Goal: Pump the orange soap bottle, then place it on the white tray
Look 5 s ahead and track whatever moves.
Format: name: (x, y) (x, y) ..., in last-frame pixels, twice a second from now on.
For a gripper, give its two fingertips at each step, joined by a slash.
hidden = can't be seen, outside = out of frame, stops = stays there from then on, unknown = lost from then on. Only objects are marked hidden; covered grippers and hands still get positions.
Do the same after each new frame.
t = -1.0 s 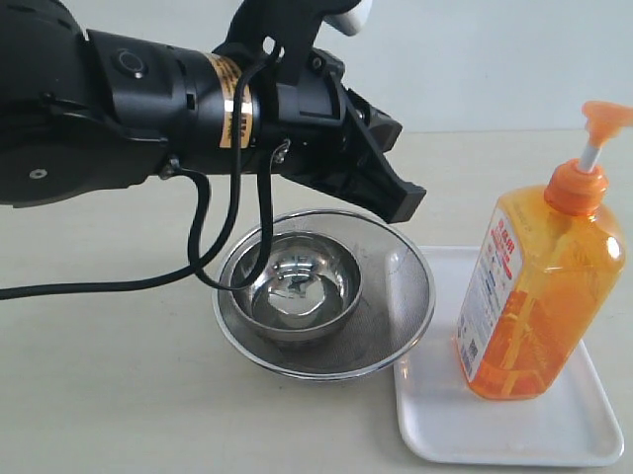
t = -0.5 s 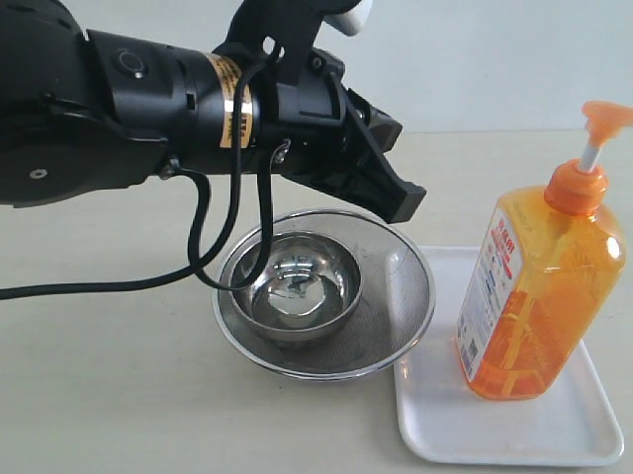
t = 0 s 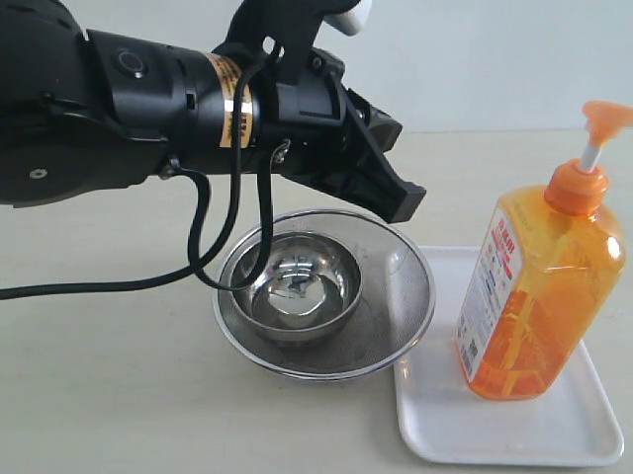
robot's left gripper: (392, 132)/(396, 135) (392, 132)/(396, 135) (392, 132)/(396, 135) (392, 132)/(396, 135) (392, 132)/(396, 135) (391, 131)/(396, 135) (347, 32)/(352, 36) outside outside outside outside

